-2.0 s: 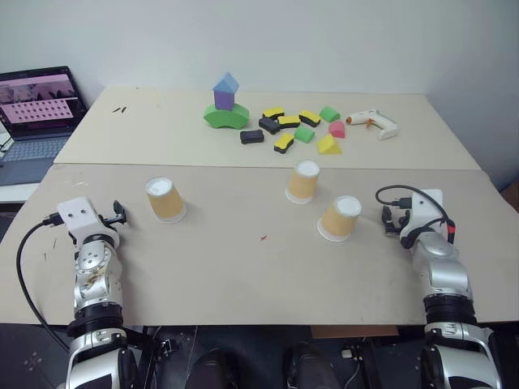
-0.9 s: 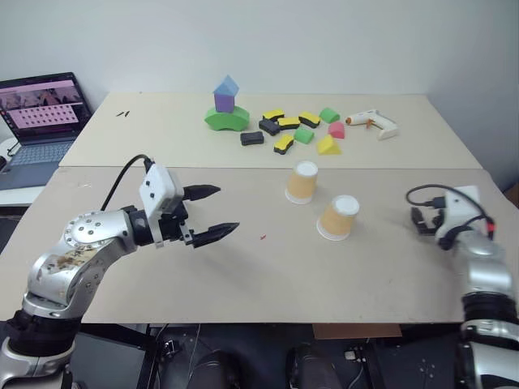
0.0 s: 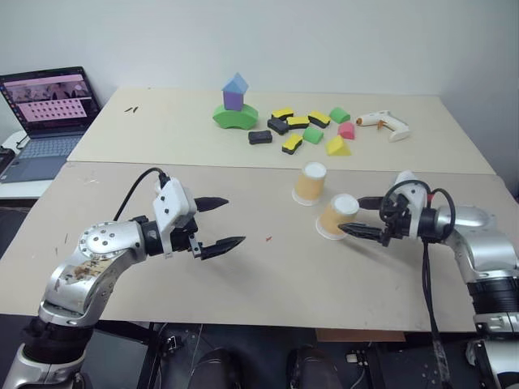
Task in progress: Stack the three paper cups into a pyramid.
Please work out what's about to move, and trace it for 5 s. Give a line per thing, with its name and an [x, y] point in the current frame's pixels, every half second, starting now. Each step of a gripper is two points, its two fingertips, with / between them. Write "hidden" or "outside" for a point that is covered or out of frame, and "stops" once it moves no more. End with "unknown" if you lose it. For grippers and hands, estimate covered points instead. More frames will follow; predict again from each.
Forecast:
tan paper cup: [337, 217] [331, 218] [332, 216] [294, 207] [236, 220] [241, 220] [246, 219] stops
left gripper: [230, 201]/[247, 237] [230, 204]/[247, 241] [230, 207]/[247, 242] [230, 208]/[247, 244] [225, 213]/[244, 250] [219, 212]/[240, 247] [214, 211]/[237, 245] [214, 207]/[237, 241] stops
right gripper: [337, 226]/[353, 202] [324, 220]/[341, 195] [322, 214]/[338, 194] [286, 207]/[301, 180] [225, 222]/[234, 193] [248, 220]/[255, 191] [270, 218]/[277, 189] [310, 201]/[332, 185] [294, 179]/[318, 165] [288, 176]/[312, 161] [298, 169]/[319, 152]

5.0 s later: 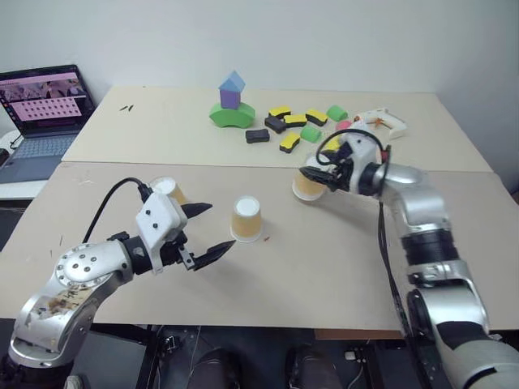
tan paper cup: [311, 178] [302, 224] [281, 218] [276, 217] [276, 218] stops
left gripper: [213, 205]/[236, 240] [214, 207]/[236, 241] [215, 207]/[237, 242] [213, 207]/[236, 241] [212, 204]/[234, 238] [212, 203]/[234, 237] [210, 199]/[234, 231] [181, 193]/[213, 211] [141, 199]/[177, 200] [154, 176]/[186, 183] [161, 172]/[191, 180]
right gripper: [298, 169]/[319, 152] [289, 223]/[297, 199] [268, 216]/[278, 194] [262, 213]/[273, 192] [263, 213]/[276, 192] [261, 225]/[281, 199] [262, 201]/[280, 176] [282, 183]/[298, 157] [318, 208]/[333, 180] [316, 218]/[331, 189] [312, 226]/[324, 195]

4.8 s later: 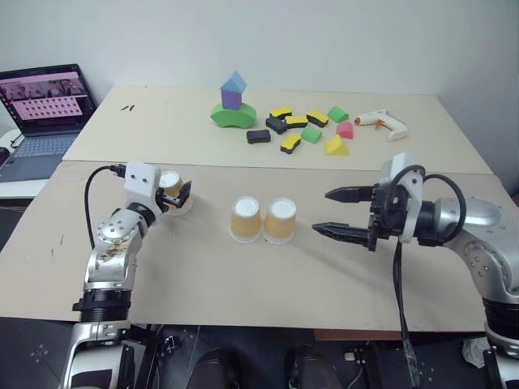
tan paper cup: [174, 193] [174, 193] [174, 193] [185, 171] [255, 128] [257, 171] [258, 184] [258, 198] [258, 204] stops
left gripper: [161, 173]/[191, 181] [159, 172]/[190, 180] [159, 173]/[188, 180] [170, 148]/[197, 157] [247, 88]/[266, 120] [261, 140]/[270, 172] [265, 147]/[271, 179] [269, 154]/[272, 187] [269, 127]/[275, 159] [224, 80]/[247, 100] [140, 125]/[175, 129]
right gripper: [311, 226]/[324, 195] [313, 225]/[326, 195] [313, 225]/[326, 194] [314, 225]/[328, 195] [316, 224]/[333, 197] [323, 224]/[342, 199] [323, 225]/[342, 199] [323, 226]/[342, 199] [323, 227]/[342, 200] [322, 232]/[342, 205] [325, 222]/[347, 200]

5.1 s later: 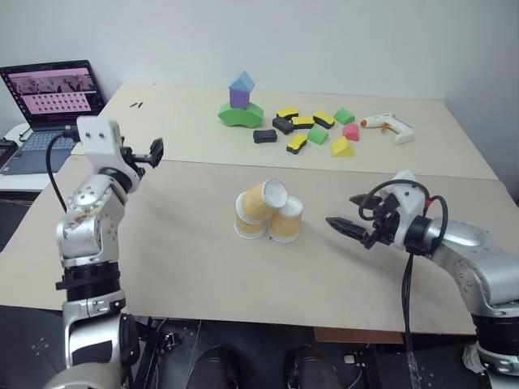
tan paper cup: [261, 202] [260, 202] [259, 202] [259, 202] [259, 202] [259, 203] [261, 199] [271, 179] [277, 172] [281, 180] [277, 188]
left gripper: [124, 136]/[161, 138] [182, 131]/[209, 149] [228, 129]/[238, 155] [254, 155]/[251, 186] [267, 172]/[261, 201] [270, 179]/[265, 203] [274, 177]/[269, 200] [282, 152]/[279, 176] [284, 143]/[284, 166] [281, 152]/[285, 169] [277, 160]/[282, 179]
right gripper: [325, 219]/[349, 199] [331, 215]/[355, 195] [335, 220]/[361, 200] [337, 228]/[363, 210] [341, 225]/[369, 209] [342, 224]/[371, 208] [343, 222]/[372, 206] [342, 223]/[370, 207] [342, 226]/[370, 210] stops

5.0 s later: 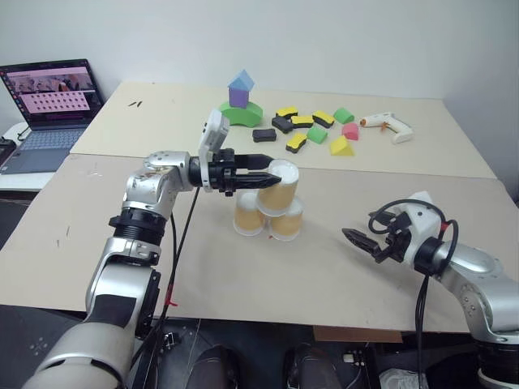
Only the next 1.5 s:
left gripper: [277, 160]/[282, 179] [279, 156]/[285, 176] [271, 123]/[279, 148] [263, 89]/[274, 121]

